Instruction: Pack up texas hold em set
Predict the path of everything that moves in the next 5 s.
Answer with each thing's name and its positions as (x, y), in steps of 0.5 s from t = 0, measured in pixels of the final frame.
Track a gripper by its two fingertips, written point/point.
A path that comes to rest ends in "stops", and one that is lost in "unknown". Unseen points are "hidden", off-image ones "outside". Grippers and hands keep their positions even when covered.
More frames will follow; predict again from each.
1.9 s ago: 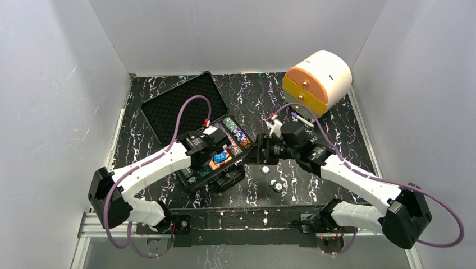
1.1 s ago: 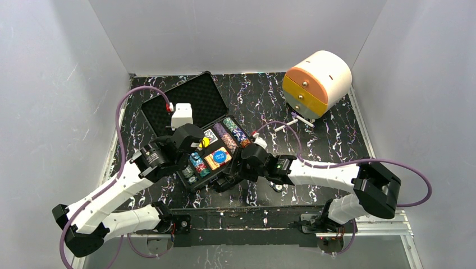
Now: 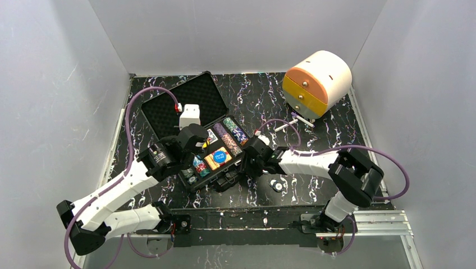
green poker chip stack: (189, 174) (194, 172) (200, 169) stops
robot's right gripper: (239, 170)/(246, 172) (246, 159)/(252, 161) (250, 144)/(260, 148) (224, 162)/(236, 166) (210, 167)/(218, 170) (208, 168)/(213, 169) (204, 168)/(211, 170) (210, 170)/(210, 170) (206, 169)/(208, 170) stops

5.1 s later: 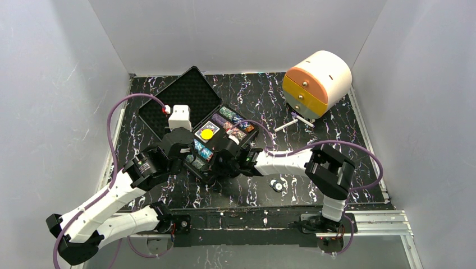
robot's left gripper: (189, 134)/(192, 134) (189, 134)/(191, 134) (189, 134)/(191, 134) (189, 135)/(191, 135) (189, 133)/(192, 133) (179, 118)/(181, 117) (162, 103)/(165, 102) stops
robot's right gripper: (204, 169)/(204, 169) (205, 173)/(205, 173) (205, 171)/(211, 174) (204, 168)/(216, 171) (204, 168)/(209, 169) (206, 176)/(214, 167) (219, 192)/(216, 177) (213, 189)/(207, 174) (210, 185)/(203, 171) stops

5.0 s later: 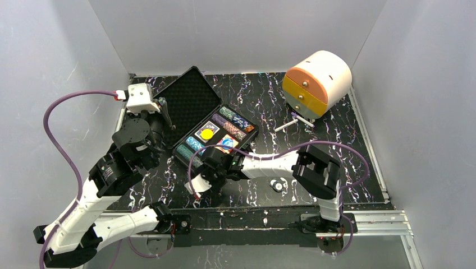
robot's left gripper: (162, 103)/(165, 102) (161, 103)/(164, 103) (160, 103)/(164, 103) (160, 104)/(163, 104) (158, 105)/(161, 104) (158, 106)/(161, 105) (158, 106)/(161, 105) (157, 106)/(160, 105) (157, 106)/(161, 105) (160, 106)/(163, 106) (170, 124)/(173, 124)
robot's right gripper: (212, 182)/(204, 170) (212, 181)/(205, 169) (209, 178)/(203, 161) (208, 176)/(204, 164) (209, 176)/(203, 164) (207, 178)/(203, 163) (208, 173)/(206, 168) (208, 174)/(206, 168) (207, 173)/(206, 166) (217, 165)/(220, 153) (217, 154)/(230, 152)

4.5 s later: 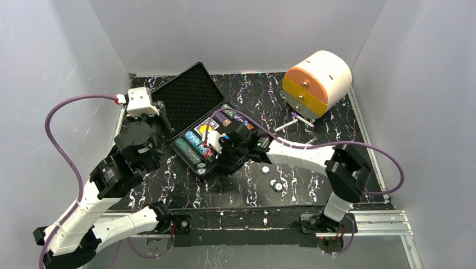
green poker chip stack: (200, 165) (200, 165) (200, 165) (200, 165) (200, 165) (200, 165) (200, 165) (200, 165) (201, 165) (203, 164) (210, 162)
robot's left gripper: (160, 106)/(163, 106) (169, 123)/(172, 123) (194, 141)/(196, 141) (202, 140)/(204, 140) (201, 139)/(203, 139) (199, 138)/(202, 138) (201, 138)/(203, 138) (204, 136)/(207, 137) stops
robot's right gripper: (217, 165)/(219, 153) (217, 153)/(229, 150) (234, 164)/(247, 171) (238, 161)/(249, 168) (230, 164)/(239, 170) (233, 165)/(238, 168) (255, 146)/(255, 146) (246, 140)/(256, 144) (244, 149)/(254, 151) (244, 151)/(253, 149) (252, 143)/(256, 141)

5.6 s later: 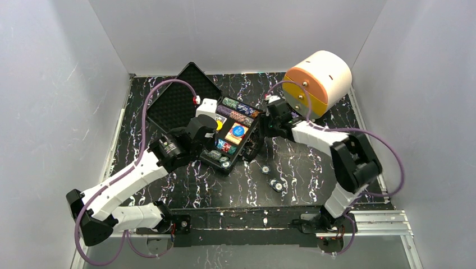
robot's left gripper: (211, 135)/(213, 136) (216, 143)/(218, 144) (214, 143)/(217, 144) (212, 142)/(215, 143) (211, 143)/(213, 144) stops
robot's right gripper: (259, 133)/(270, 131) (235, 151)/(246, 160) (231, 156)/(240, 168) (229, 160)/(232, 165) (228, 160)/(232, 165) (222, 157)/(227, 164) (221, 156)/(227, 165) (220, 155)/(228, 165) (222, 158)/(229, 167) (224, 160)/(227, 164) (223, 157)/(226, 162)

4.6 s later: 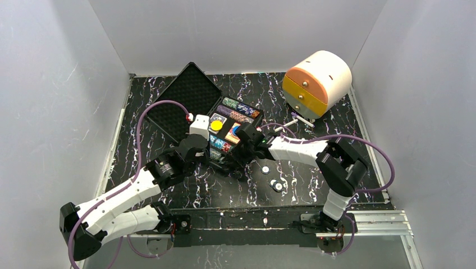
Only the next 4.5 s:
green poker chip stack: (223, 159) (223, 159) hidden (253, 175) stops
robot's left gripper: (207, 143)/(209, 144) (207, 143)/(209, 144) (207, 143)/(209, 144) (209, 145)/(211, 145) (212, 147)/(214, 147) (217, 147)/(219, 147) (210, 135)/(212, 135) (187, 117)/(190, 117) (188, 117)/(191, 116) (184, 117)/(187, 116)
robot's right gripper: (224, 160)/(227, 163) (224, 159)/(225, 161) (230, 159)/(230, 159) (252, 171)/(252, 171) (251, 175)/(252, 175) (256, 171)/(264, 171) (233, 152)/(247, 149) (225, 155)/(231, 153) (227, 152)/(236, 149) (218, 160)/(230, 153)

